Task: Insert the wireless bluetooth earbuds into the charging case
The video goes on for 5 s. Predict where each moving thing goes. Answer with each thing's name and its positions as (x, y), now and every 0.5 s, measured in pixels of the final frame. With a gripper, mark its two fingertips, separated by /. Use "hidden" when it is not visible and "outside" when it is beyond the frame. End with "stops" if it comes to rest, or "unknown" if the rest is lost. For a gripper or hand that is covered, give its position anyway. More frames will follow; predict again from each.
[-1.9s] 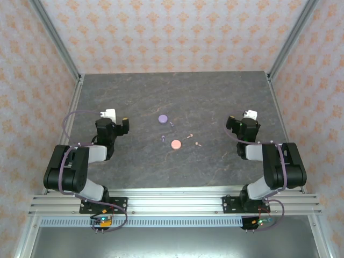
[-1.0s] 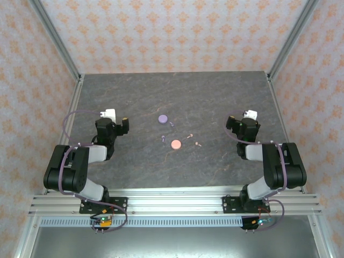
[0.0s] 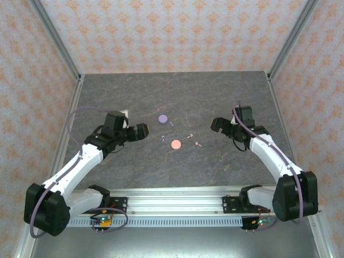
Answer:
pink round charging case: (176, 145) (176, 145) (176, 145) (176, 145) (176, 145) (176, 145) (177, 145) (176, 145) (174, 141) (171, 123) (177, 104)
robot's left gripper: (129, 132)/(145, 129) (153, 145)/(165, 142) (163, 147)/(171, 143) (166, 147)/(173, 143) (168, 148)/(174, 144) (171, 147)/(176, 144) (173, 146)/(177, 143) (175, 147)/(179, 143) (174, 144)/(176, 143) (170, 118)/(173, 117) (177, 102)/(179, 104)
robot's right gripper: (215, 125)/(231, 132) (196, 136)/(205, 139) (187, 139)/(191, 141) (180, 141)/(184, 143) (180, 142)/(183, 143) (180, 142)/(183, 143) (180, 141)/(182, 143) (180, 142)/(181, 143) (182, 141)/(184, 142) (193, 119)/(199, 121) (189, 103)/(194, 102)

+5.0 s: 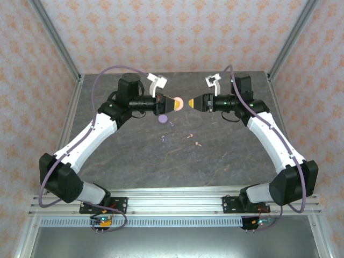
pink round charging case: (177, 104) (178, 105) (179, 105) (179, 104) (179, 104) (179, 104) (180, 104) (181, 101) stops
robot's right gripper: (189, 103)/(194, 102) (185, 106)/(188, 104) (182, 107)/(183, 105) (182, 106)/(183, 105) (182, 105)/(184, 104) (183, 104)/(184, 103) (183, 105)/(184, 104) (186, 100)/(187, 100) stops

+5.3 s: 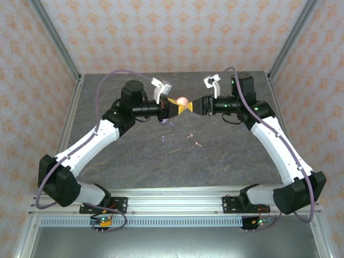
pink round charging case: (182, 103) (182, 109) (185, 113) (185, 114) (186, 117) (185, 117) (183, 117) (181, 117) stops
robot's left gripper: (182, 105)/(183, 107) (182, 110)/(183, 112) (185, 114)/(186, 116) (185, 117)/(186, 119) (186, 119)/(187, 122) (184, 118)/(185, 121) (182, 119)/(183, 122) stops
robot's right gripper: (188, 106)/(192, 104) (188, 111)/(193, 107) (187, 111)/(193, 108) (188, 110)/(195, 107) (189, 107)/(197, 105) (194, 104)/(204, 101) (197, 109)/(207, 107) (199, 126)/(209, 126) (199, 139)/(206, 139) (198, 142)/(204, 141) (197, 145)/(202, 144)

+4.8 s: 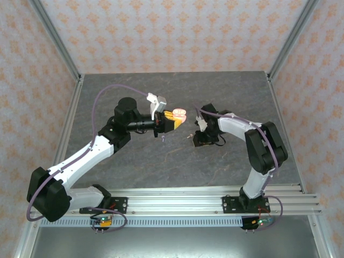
pink earbud: hidden hidden hidden hidden (199, 144) (199, 144) (199, 144) (199, 144) (200, 141) (201, 138) (202, 135)
robot's right gripper: (196, 145)/(202, 144) (197, 145)/(202, 145) (198, 145)/(201, 145) (197, 143)/(203, 142) (194, 140)/(201, 139) (196, 140)/(202, 139) (196, 141)/(202, 141) (197, 142)/(201, 141) (197, 143)/(202, 142) (198, 142)/(201, 142) (200, 132)/(203, 133)

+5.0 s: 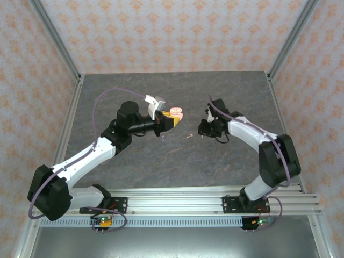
pink round charging case: (176, 114) (178, 115) (181, 115) (183, 115) (184, 113) stops
pink earbud: (202, 135) (197, 126) (193, 116) (189, 109) (188, 111) stops
robot's left gripper: (177, 117)/(178, 119) (177, 112)/(179, 113) (179, 115)/(181, 116) (184, 117)/(185, 119) (186, 116)/(187, 118) (185, 115)/(187, 116) stops
robot's right gripper: (200, 132)/(203, 133) (201, 117)/(204, 118) (194, 105)/(197, 106) (187, 104)/(190, 104) (186, 105)/(188, 105) stops

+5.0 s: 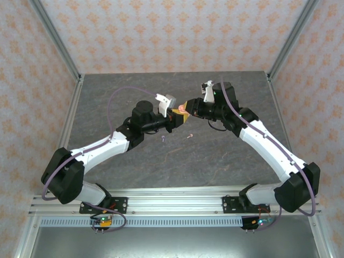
pink round charging case: (184, 111) (183, 111) (181, 113) (177, 117) (172, 120) (171, 121) (171, 121) stops
pink earbud: (185, 112) (185, 112) (183, 115) (179, 119) (175, 122) (174, 123) (174, 124) stops
robot's left gripper: (185, 114)/(186, 115) (184, 113)/(186, 115) (182, 115)/(184, 117) (177, 120)/(179, 122) (172, 123)/(174, 125) (172, 124)/(174, 126) (172, 124)/(174, 126) (172, 124)/(174, 126) (172, 125)/(173, 127) stops
robot's right gripper: (185, 106)/(187, 107) (185, 107)/(190, 109) (190, 106)/(198, 108) (200, 113)/(208, 115) (191, 133)/(198, 135) (188, 137)/(194, 139) (187, 134)/(193, 136) (184, 133)/(190, 135) (182, 134)/(188, 135) (183, 135)/(189, 136) (186, 136)/(190, 136)

